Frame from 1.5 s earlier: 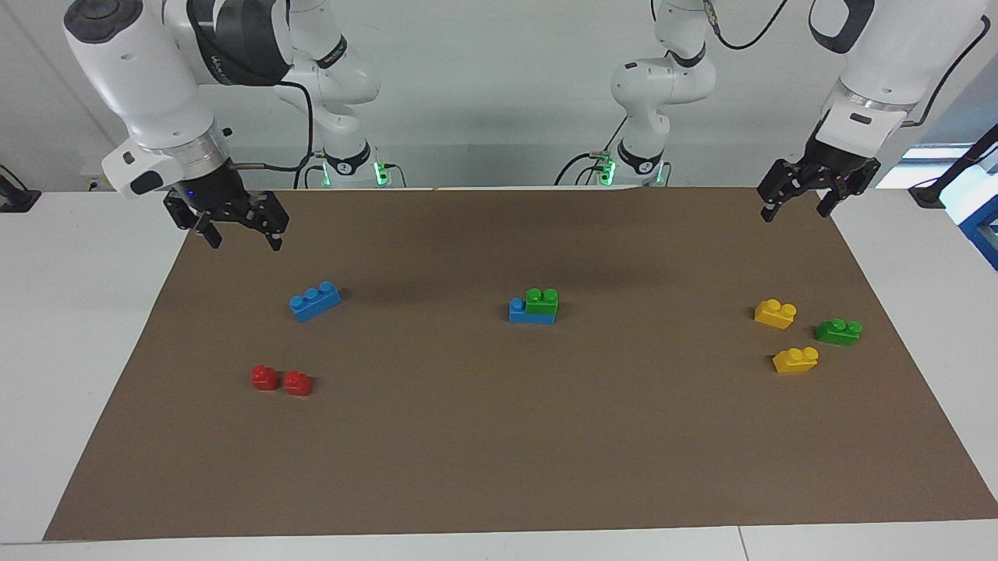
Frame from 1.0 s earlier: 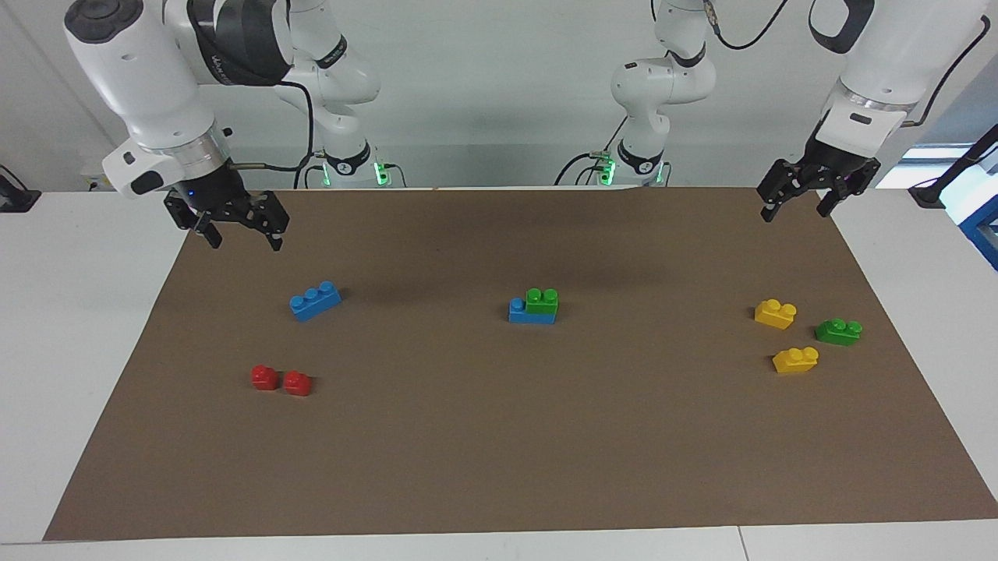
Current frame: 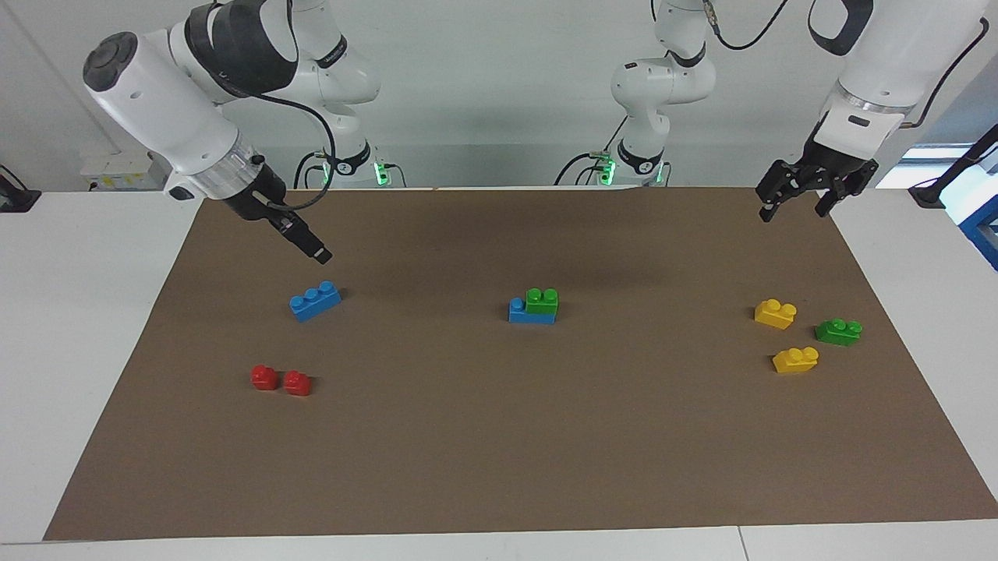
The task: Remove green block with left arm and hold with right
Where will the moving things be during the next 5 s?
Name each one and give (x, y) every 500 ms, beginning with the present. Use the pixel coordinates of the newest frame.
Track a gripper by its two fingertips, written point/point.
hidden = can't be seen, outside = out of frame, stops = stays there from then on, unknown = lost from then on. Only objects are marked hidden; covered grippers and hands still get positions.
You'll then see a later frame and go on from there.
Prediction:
robot's left gripper: (765, 216)/(816, 211) (734, 223)/(772, 203) (689, 227)/(709, 195) (650, 236)/(651, 202) (605, 243)/(602, 210) (587, 278)/(578, 245) (570, 292)/(559, 258) (564, 294)/(552, 261) (561, 295)/(548, 262) (555, 301)/(542, 268) (551, 311)/(538, 278)
robot's right gripper: (332, 230)/(350, 258) (391, 237)/(399, 273) (425, 252)/(429, 290) (457, 272)/(459, 310) (471, 283)/(473, 321) (490, 288)/(493, 324) (502, 287)/(504, 324) (514, 292)/(516, 327) (520, 296)/(521, 330) (521, 298)/(522, 332) (527, 300)/(529, 328)

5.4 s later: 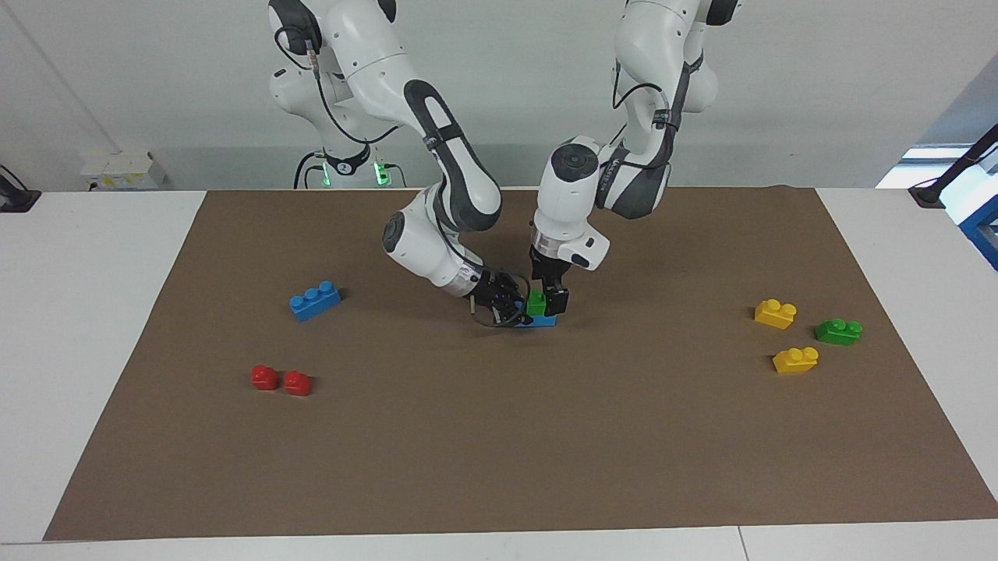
green block: (541, 302) (542, 302) (543, 302) (546, 299) (559, 277) (605, 273) (700, 286) (745, 316) (744, 340) (747, 352) (750, 354)
long blue block: (533, 315) (535, 315) (537, 314) (538, 313) (536, 314) (510, 324) (440, 334) (376, 338) (358, 338) stops
robot's left gripper: (549, 315)/(536, 281) (548, 320)/(535, 286) (546, 317)/(538, 296) (547, 311)/(543, 298) (558, 295)/(554, 281) (616, 284)/(613, 269) (716, 303)/(717, 289) (752, 330)/(753, 317) (743, 355)/(744, 342) (741, 365)/(743, 352) (750, 367)/(751, 353)
robot's right gripper: (530, 309)/(531, 321) (532, 307)/(534, 319) (532, 307)/(534, 320) (534, 307)/(536, 319) (532, 310)/(534, 322) (508, 319)/(509, 332) (423, 330)/(425, 344) (370, 335)/(371, 348) (351, 334)/(353, 347) (353, 335)/(355, 348) (353, 330)/(357, 356)

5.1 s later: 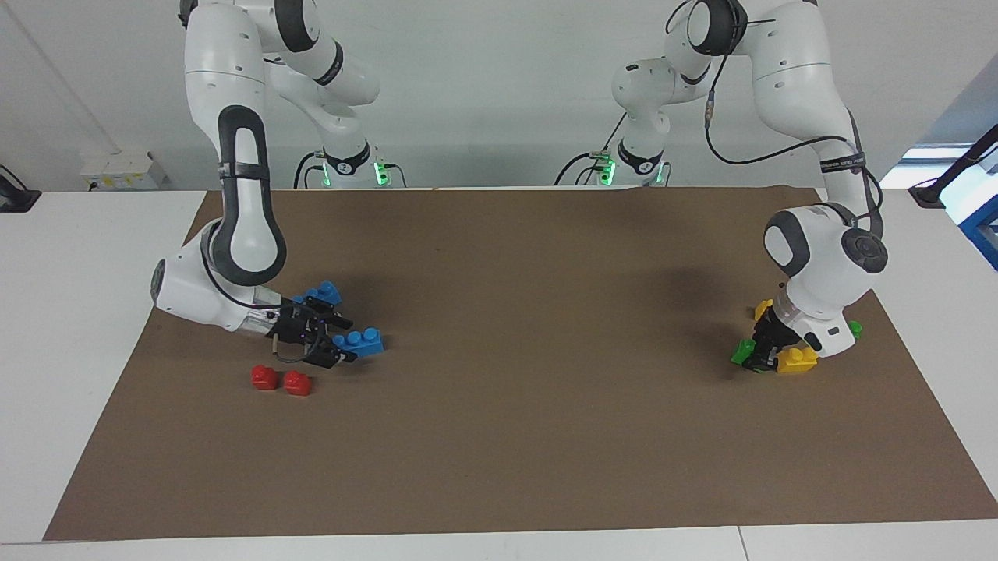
robot's left gripper: (749, 367)/(751, 353) (749, 371)/(751, 348) (769, 370)/(771, 334) (787, 340)/(790, 305) (781, 320)/(794, 287) (780, 266)/(813, 243) (772, 225)/(813, 208) (756, 212)/(804, 200) stops
robot's right gripper: (352, 328)/(356, 357) (345, 313)/(351, 347) (325, 301)/(344, 328) (289, 290)/(323, 305) (266, 276)/(312, 278) (247, 256)/(300, 252) (230, 249)/(285, 247) (236, 247)/(290, 247) stops

